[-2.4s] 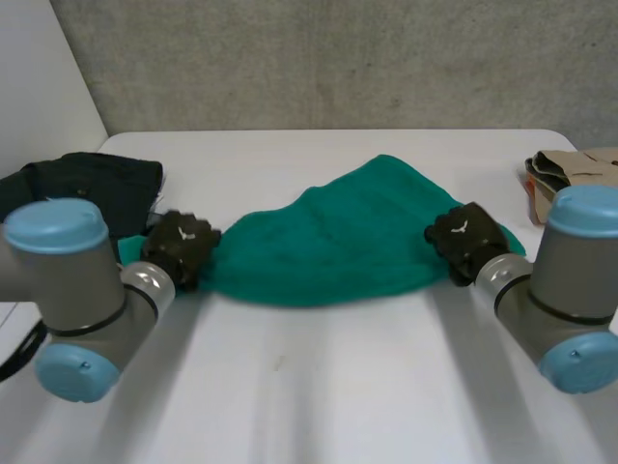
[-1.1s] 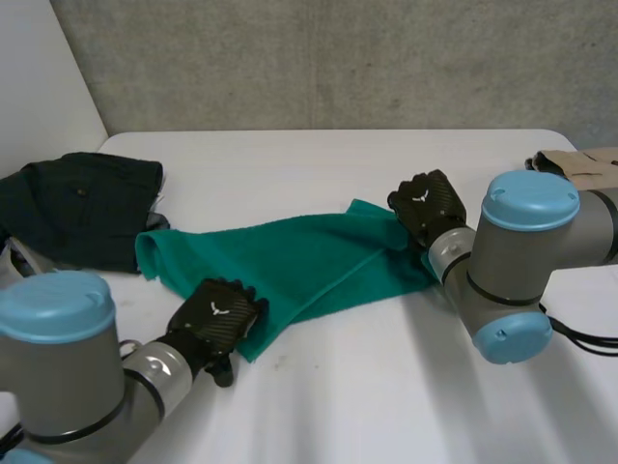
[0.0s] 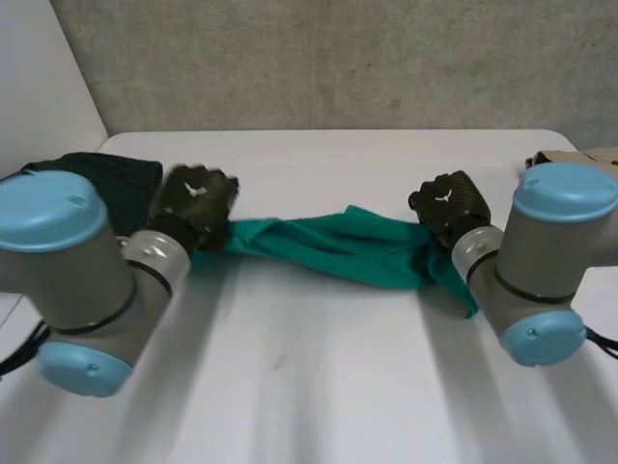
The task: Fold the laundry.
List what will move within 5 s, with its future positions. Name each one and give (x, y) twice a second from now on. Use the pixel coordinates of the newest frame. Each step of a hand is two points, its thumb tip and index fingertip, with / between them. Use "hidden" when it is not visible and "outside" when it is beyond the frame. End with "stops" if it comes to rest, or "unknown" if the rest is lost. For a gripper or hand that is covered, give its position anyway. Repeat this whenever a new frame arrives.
green towel: (335, 253) (330, 264) (458, 89) (454, 191) (380, 226) (324, 227) (323, 172) (304, 205) (293, 233) (311, 238) (330, 243)
left robot hand: (218, 240)/(232, 213) (181, 242)/(192, 228) outside (266, 268)/(276, 187) (320, 270)/(320, 196) (210, 215)/(218, 189) (212, 112)/(224, 89) (196, 205)/(208, 178) (181, 268)/(195, 239) (176, 216)/(188, 193) (170, 164)/(182, 147)
right robot hand: (436, 246)/(419, 218) (467, 235)/(446, 215) (486, 14)/(473, 0) (439, 150)/(417, 120) (402, 97)/(379, 55) (485, 144)/(466, 115) (453, 124)/(439, 95) (438, 205)/(421, 177) (431, 261)/(411, 235) (452, 220)/(433, 197) (473, 178)/(456, 160)

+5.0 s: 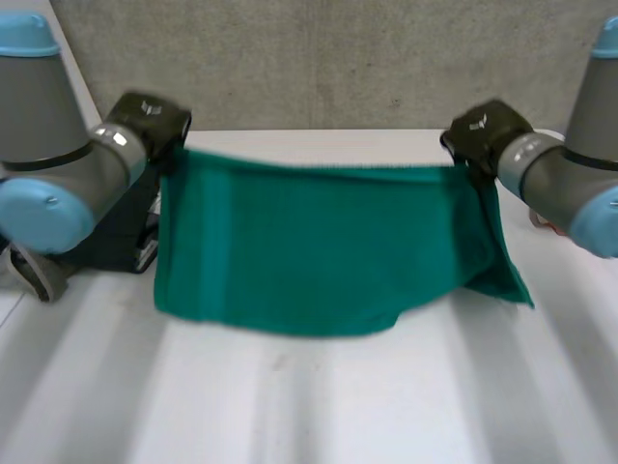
green towel: (330, 243) (347, 66) (323, 215) (327, 224) (292, 193) (324, 192) (401, 232) (395, 252) (398, 251) (402, 243) (355, 205)
left robot hand: (170, 164)/(182, 147) outside (171, 242)/(179, 220) (151, 213)/(160, 195) (134, 91)/(146, 77) (102, 75)/(116, 62) (128, 199)/(144, 167) (221, 247)/(239, 197) (236, 221)/(250, 191) (218, 170)/(230, 152) (135, 198)/(151, 182)
right robot hand: (473, 178)/(456, 160) outside (456, 254)/(430, 219) (475, 261)/(451, 205) (459, 244)/(452, 212) (508, 189)/(508, 172) (570, 159)/(561, 144) (537, 217)/(522, 202) (553, 222)/(537, 206) (580, 211)/(562, 194) (592, 202)/(572, 186)

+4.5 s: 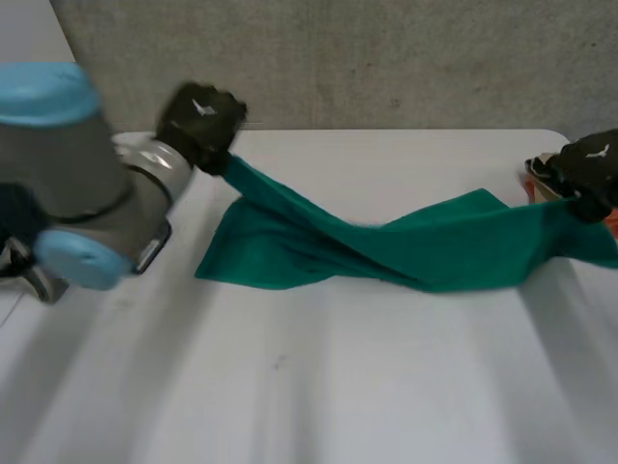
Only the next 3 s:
green towel: (402, 243) (355, 205) (340, 103) (341, 183) (343, 263) (340, 261) (340, 258)
left robot hand: (218, 170)/(230, 152) (135, 198)/(151, 182) outside outside (114, 320)/(131, 304) (160, 227)/(173, 200) (196, 269)/(209, 238)
right robot hand: (580, 211)/(562, 194) (592, 202)/(572, 186) outside outside (533, 292)/(508, 274) (485, 223)/(467, 206) (476, 216)/(458, 198)

